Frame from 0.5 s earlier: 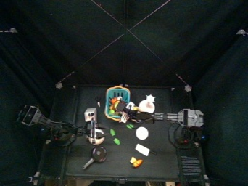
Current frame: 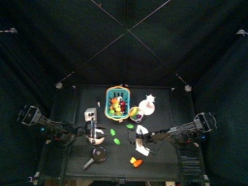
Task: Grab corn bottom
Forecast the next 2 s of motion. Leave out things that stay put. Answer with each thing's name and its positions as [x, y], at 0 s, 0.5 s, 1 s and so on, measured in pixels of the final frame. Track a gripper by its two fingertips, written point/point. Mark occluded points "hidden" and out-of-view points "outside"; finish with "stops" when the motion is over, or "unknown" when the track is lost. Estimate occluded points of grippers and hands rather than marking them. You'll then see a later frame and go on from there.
robot's right gripper: [129, 142]/[129, 133] [132, 163]/[134, 155] [130, 162]/[133, 154] [131, 164]/[134, 156] [130, 165]/[134, 157]

